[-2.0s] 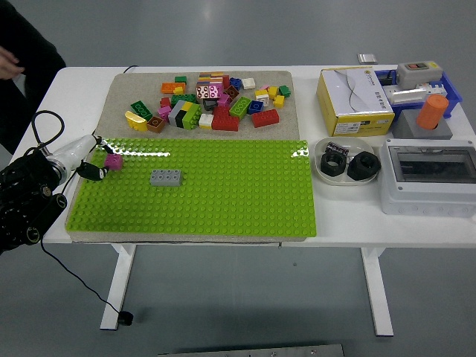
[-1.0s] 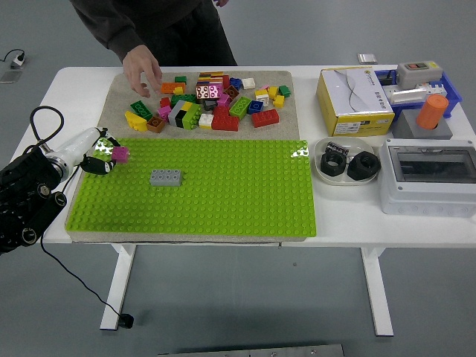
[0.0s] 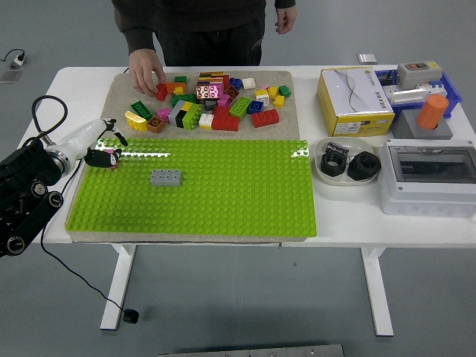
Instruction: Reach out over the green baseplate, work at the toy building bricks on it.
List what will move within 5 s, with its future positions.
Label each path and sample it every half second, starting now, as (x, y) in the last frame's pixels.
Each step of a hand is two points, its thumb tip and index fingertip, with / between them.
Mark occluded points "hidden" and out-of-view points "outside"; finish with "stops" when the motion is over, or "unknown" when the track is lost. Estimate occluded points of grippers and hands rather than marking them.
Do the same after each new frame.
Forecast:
pink square brick: (110, 158) (110, 158) (110, 159) (106, 162) (103, 159) stops
white and black robot hand: (120, 151)/(126, 145) (116, 157)/(123, 154) (100, 160)/(108, 156) (93, 166)/(100, 165) (90, 161)/(98, 158) (93, 158)/(101, 147) (95, 163)/(102, 141) (97, 169)/(102, 141) (95, 168)/(99, 145) (95, 167)/(99, 147) (93, 167)/(97, 151)
human hand on the left: (164, 83)/(156, 92) (166, 83)/(160, 94) (166, 84)/(161, 97) (164, 84)/(157, 97) (164, 85)/(159, 101) (165, 83)/(161, 99) (166, 77)/(159, 92) (168, 76)/(160, 91) stops
human hand on the right: (277, 30)/(281, 33) (277, 29)/(280, 32) (275, 29)/(278, 32) (274, 29)/(276, 32) (270, 29)/(273, 32) (267, 29)/(270, 32) (269, 30)/(272, 32) (275, 31)/(278, 34) stops

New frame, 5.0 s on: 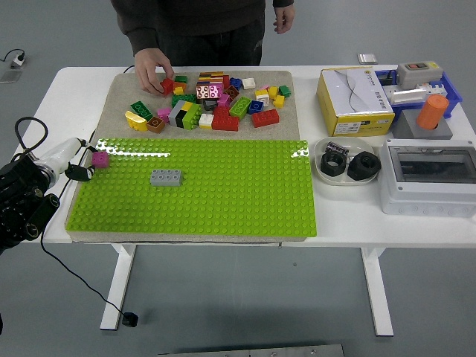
pink square brick: (100, 159) (105, 158) (106, 158) (102, 156) (111, 148) (147, 151) (161, 161) (151, 170) (143, 174) stops
red square brick: (167, 86) (166, 87) (163, 86) (133, 78) (105, 69) (103, 67) (112, 70) (115, 78) (109, 98) (113, 107) (111, 129)
white and black robot hand: (93, 167)/(97, 151) (99, 166)/(103, 149) (101, 166)/(104, 149) (97, 165)/(101, 148) (106, 157)/(110, 140) (141, 160)/(147, 143) (156, 169)/(161, 152) (145, 178)/(151, 161) (138, 181)/(143, 165) stops
human hand on the left: (171, 77)/(163, 92) (170, 77)/(162, 93) (167, 76)/(158, 91) (140, 72)/(128, 83) (112, 66)/(97, 78) (110, 64)/(98, 77) (119, 66)/(108, 78) (122, 74)/(109, 83) (114, 91)/(103, 104) (118, 98)/(108, 112) (115, 120)/(104, 133)
human hand on the right: (276, 30)/(279, 33) (275, 31)/(278, 34) (274, 32)/(277, 35) (271, 37)/(274, 40) (268, 39)/(270, 43) (269, 39)/(270, 43) (269, 39)/(271, 42) (269, 39)/(271, 42) (263, 38)/(265, 41) (263, 32)/(265, 36) (261, 24)/(263, 28)

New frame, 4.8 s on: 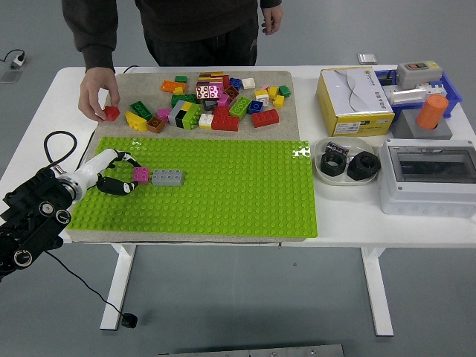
pink square brick: (141, 175) (144, 176) (144, 175) (144, 175) (144, 175) (144, 180) (143, 189) (143, 195) stops
red square brick: (111, 113) (112, 152) (112, 153) (112, 153) (112, 153) (112, 158) (110, 166) hidden hidden hidden (109, 170)
green baseplate: (196, 187) (197, 187) (197, 187) (197, 187) (197, 187) (197, 191) (198, 201) (198, 207) stops
white and black robot hand: (136, 183)/(140, 167) (139, 184)/(144, 167) (139, 182)/(144, 165) (137, 180)/(144, 162) (133, 172)/(141, 154) (136, 174)/(144, 159) (143, 184)/(143, 164) (164, 177)/(153, 176) (163, 174)/(152, 181) (157, 178)/(148, 187) (154, 184)/(145, 192)
human hand on the left: (115, 104)/(105, 118) (115, 143)/(103, 154) (118, 94)/(108, 104) (127, 57)/(117, 65) (151, 62)/(141, 72) (149, 65)/(142, 75) (147, 70)/(140, 80) (146, 73)/(138, 84) (146, 74)/(138, 85) (139, 62)/(134, 73) (114, 42)/(110, 53)
human hand on the right: (265, 30)/(267, 34) (254, 15)/(257, 19) (261, 40)/(266, 44) (267, 60)/(274, 66) (267, 62)/(274, 70) (268, 65)/(274, 72) (268, 68)/(274, 77) (268, 72)/(274, 80) (268, 72)/(274, 82) (266, 71)/(274, 81) (235, 69)/(245, 76)

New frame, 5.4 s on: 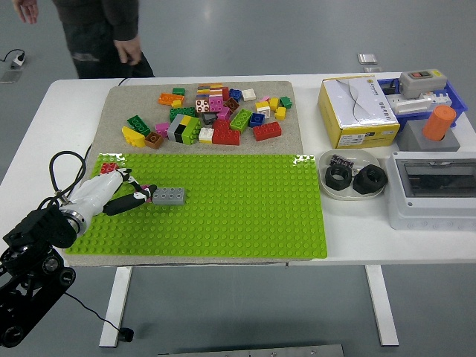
white and black robot hand: (155, 187)/(147, 195) (158, 190)/(149, 197) (164, 194)/(154, 199) (161, 191)/(151, 198) (160, 179)/(150, 183) (126, 170)/(116, 152) (72, 177)/(69, 135) (74, 182)/(77, 143) (100, 179)/(103, 143) (103, 173)/(105, 139) (100, 170)/(102, 138)

